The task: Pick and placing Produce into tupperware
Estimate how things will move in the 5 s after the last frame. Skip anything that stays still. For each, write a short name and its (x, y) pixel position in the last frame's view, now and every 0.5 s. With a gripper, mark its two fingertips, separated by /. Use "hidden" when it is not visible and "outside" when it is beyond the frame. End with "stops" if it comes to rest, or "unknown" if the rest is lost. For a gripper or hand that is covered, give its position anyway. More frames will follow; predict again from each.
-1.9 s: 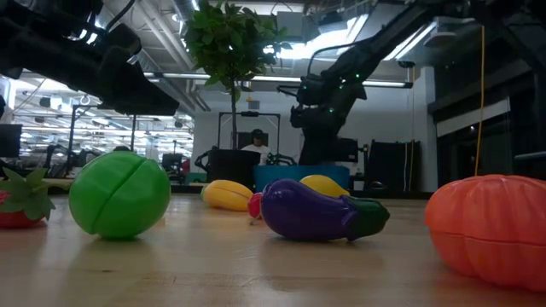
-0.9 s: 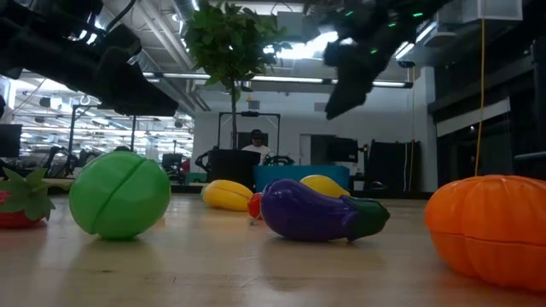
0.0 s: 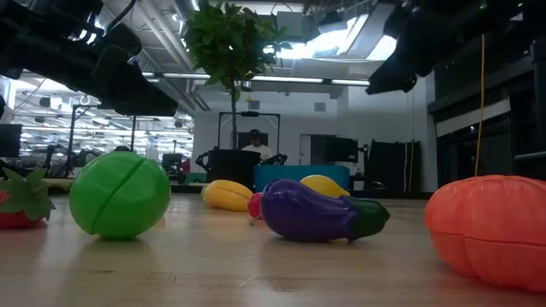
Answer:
robot's left gripper: (175, 114)/(177, 107) (175, 114)/(177, 107) (175, 114)/(177, 107) (175, 114)/(177, 107) (175, 114)/(177, 107) (173, 119)/(174, 113) (171, 122)/(172, 117) (168, 127)/(169, 123) stops
robot's right gripper: (370, 80)/(367, 91) (395, 67)/(381, 85) (388, 65)/(373, 81) (388, 66)/(373, 81) (377, 70)/(365, 85) (346, 75)/(337, 94) (332, 104)/(321, 121) (333, 116)/(317, 131) (320, 144)/(310, 156) (315, 169)/(307, 177) (321, 201)/(311, 202)

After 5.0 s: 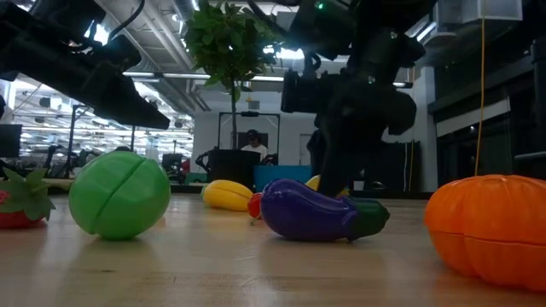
yellow toy lemon: (324, 195) (326, 195) (323, 195) (322, 195) (346, 161) (369, 126) (391, 97) (404, 94) (407, 85) (410, 76) (398, 89)
robot's left gripper: (168, 127)/(168, 124) (168, 127)/(168, 124) (168, 127)/(168, 124) (168, 127)/(168, 124) (168, 127)/(168, 124) (168, 127)/(168, 124) (169, 126)/(168, 122) (174, 116)/(175, 110) stops
robot's right gripper: (321, 201)/(311, 202) (326, 211)/(312, 208) (322, 210)/(312, 208) (320, 209)/(311, 208) (312, 165)/(306, 170) (354, 101)/(348, 108) (385, 105)/(380, 112) (396, 97)/(388, 105) (400, 75)/(387, 88) (401, 70)/(387, 83) (380, 89)/(381, 98)

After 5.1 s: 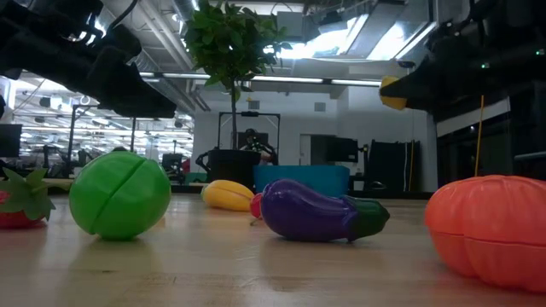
yellow toy lemon: (396, 93) (386, 99) (357, 86) (340, 101) (330, 108) (326, 115) (324, 123) (323, 125) (312, 144) (303, 154) (296, 160)
robot's right gripper: (379, 93)/(380, 101) (367, 100)/(372, 107) (341, 88)/(348, 93) (328, 104)/(332, 111) (324, 111)/(325, 117) (320, 127)/(320, 133) (318, 126)/(318, 131) (318, 127)/(318, 132) (307, 152)/(307, 156) (289, 161)/(290, 164) (289, 168)/(290, 171)

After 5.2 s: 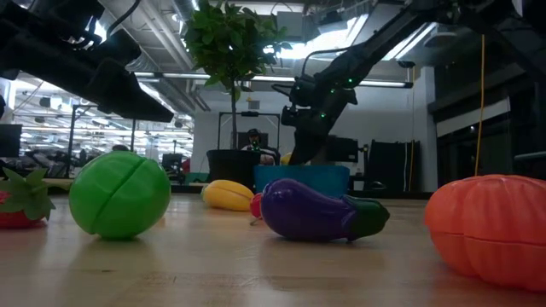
robot's left gripper: (171, 120)/(172, 118) (171, 120)/(172, 117) (171, 120)/(172, 117) (173, 114)/(176, 111) (175, 100)/(174, 94) (171, 95)/(161, 82) (172, 99)/(166, 83) (176, 103)/(174, 91) (193, 144)/(199, 138) (208, 163)/(218, 158) (216, 180)/(226, 177)
robot's right gripper: (289, 167)/(289, 170) (282, 163)/(285, 167) (283, 163)/(286, 167) (300, 136)/(302, 142) (340, 100)/(335, 111) (370, 74)/(357, 89) (369, 96)/(357, 110) (369, 104)/(357, 118) stops

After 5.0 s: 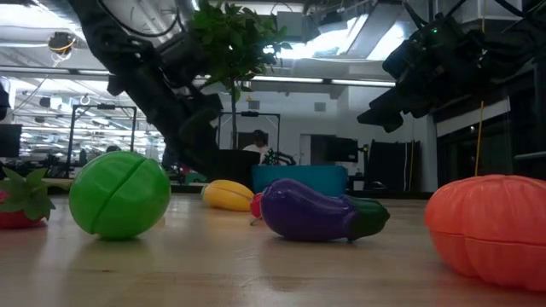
green toy pea pod: (222, 194) (222, 194) (222, 194) (222, 194) (222, 194) (220, 167) (216, 123) (212, 80) (207, 67) (200, 60) (192, 49)
robot's left gripper: (216, 180)/(226, 177) (219, 195)/(228, 195) (214, 196)/(225, 197) (214, 201)/(220, 201) (215, 202)/(221, 203) (218, 177)/(223, 176) (207, 107)/(211, 102) (205, 81)/(207, 75) (208, 84)/(210, 76) (196, 79)/(195, 69) (193, 66)/(188, 55)

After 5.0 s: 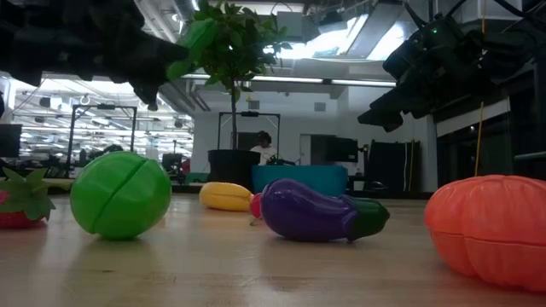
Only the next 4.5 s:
green toy pea pod: (192, 49) (194, 52) (227, 87) (256, 113) (274, 127) (285, 131) (288, 131) (295, 131) (309, 132) (301, 136)
robot's left gripper: (193, 66)/(188, 55) (192, 66)/(186, 54) (228, 111)/(229, 107) (252, 121)/(256, 119) (273, 134)/(279, 134) (276, 141)/(282, 142) (275, 136)/(282, 138) (288, 144)/(295, 146) (299, 137)/(306, 140) (294, 143)/(301, 145)

